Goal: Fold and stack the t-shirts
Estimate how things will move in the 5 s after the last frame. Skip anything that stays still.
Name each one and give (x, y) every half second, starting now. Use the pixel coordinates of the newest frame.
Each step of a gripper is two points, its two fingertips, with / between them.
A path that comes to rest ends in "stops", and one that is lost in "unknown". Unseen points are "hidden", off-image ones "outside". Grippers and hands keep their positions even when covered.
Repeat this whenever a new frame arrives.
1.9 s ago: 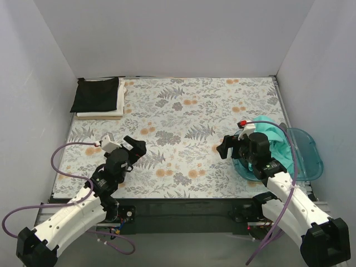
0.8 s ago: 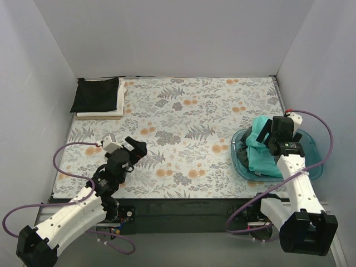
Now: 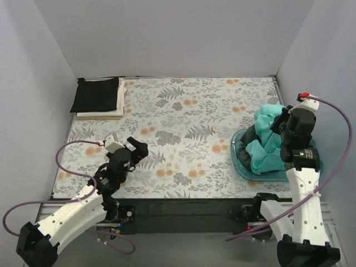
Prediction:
teal t-shirt: (269, 140) (257, 96) (187, 90) (180, 135) (187, 136) (190, 135) (186, 136) (178, 138) (175, 138) (173, 137) (170, 131)
robot's left gripper: (132, 153)/(146, 144) (132, 153)/(147, 143) (131, 154)/(146, 144) (127, 153)/(142, 142) (144, 164)/(158, 157) (155, 162)/(161, 158) (157, 162)/(158, 161) (136, 156)/(136, 155) (134, 156)/(135, 155) (135, 154)/(136, 154) (130, 130)/(131, 129)
robot's right gripper: (278, 118)/(278, 118) (275, 60)/(275, 60) (191, 63)/(191, 63) (200, 119)/(211, 117) (214, 123)/(233, 120) (217, 127)/(236, 125) (218, 127)/(237, 125) (201, 145)/(216, 138) (195, 161)/(204, 154) (201, 152)/(201, 152) (221, 116)/(221, 116)

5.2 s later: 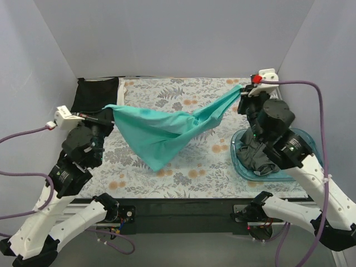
teal t-shirt: (169, 129) (165, 137) (167, 145) (166, 145) (166, 144) (166, 144) (166, 144) (167, 142) (173, 137) (181, 130) (180, 128)
robot's left gripper: (110, 107)/(111, 106) (82, 100)/(83, 99) (121, 108)/(122, 107) (133, 112)/(148, 104) (144, 146)/(159, 137) (147, 181)/(159, 173) (148, 184)/(156, 179) (151, 172)/(152, 172) (151, 141)/(152, 141) (139, 118)/(140, 118) (141, 117)/(142, 116)
robot's right gripper: (242, 88)/(242, 88) (265, 82)/(265, 82) (229, 114)/(229, 114) (227, 120)/(227, 120) (227, 127)/(227, 127) (227, 128)/(227, 128) (226, 129)/(226, 129) (226, 129)/(226, 129) (228, 117)/(228, 117) (243, 94)/(243, 94) (244, 100)/(244, 100)

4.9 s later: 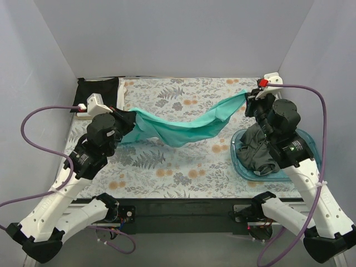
teal t-shirt: (181, 124) (179, 139) (178, 142) (178, 142) (178, 142) (178, 142) (178, 142) (178, 142) (178, 142) (178, 142) (177, 136)
robot's left gripper: (134, 112)/(135, 112) (152, 147)/(153, 146) (150, 150)/(156, 147) (145, 154)/(158, 146) (141, 156)/(154, 148) (149, 155)/(160, 148) (148, 150)/(157, 143) (149, 143)/(157, 137) (150, 141)/(156, 136) (150, 141)/(152, 139) (148, 139)/(149, 138)
robot's right gripper: (247, 93)/(247, 93) (240, 121)/(240, 121) (240, 122)/(240, 122) stops

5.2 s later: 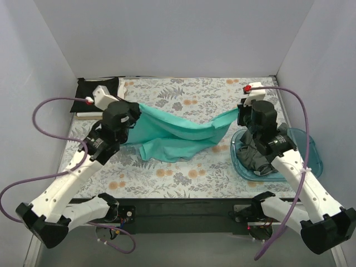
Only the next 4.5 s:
teal t-shirt: (176, 133) (162, 111) (159, 127) (167, 156) (170, 170) (165, 172) (165, 171) (168, 164) (173, 150) (178, 137)
robot's left gripper: (136, 104)/(137, 103) (85, 75)/(86, 74) (36, 78)/(35, 78) (117, 89)/(119, 88) (119, 118)/(131, 104) (120, 138)/(133, 124) (123, 146)/(136, 133) (131, 133)/(144, 121) (141, 118)/(154, 106) (147, 107)/(160, 97)
robot's right gripper: (240, 108)/(240, 108) (268, 73)/(268, 73) (311, 82)/(311, 82) (236, 74)/(236, 74) (208, 104)/(226, 99) (192, 130)/(207, 123) (190, 134)/(204, 129) (201, 122)/(215, 119) (208, 106)/(222, 105) (213, 99)/(227, 97)

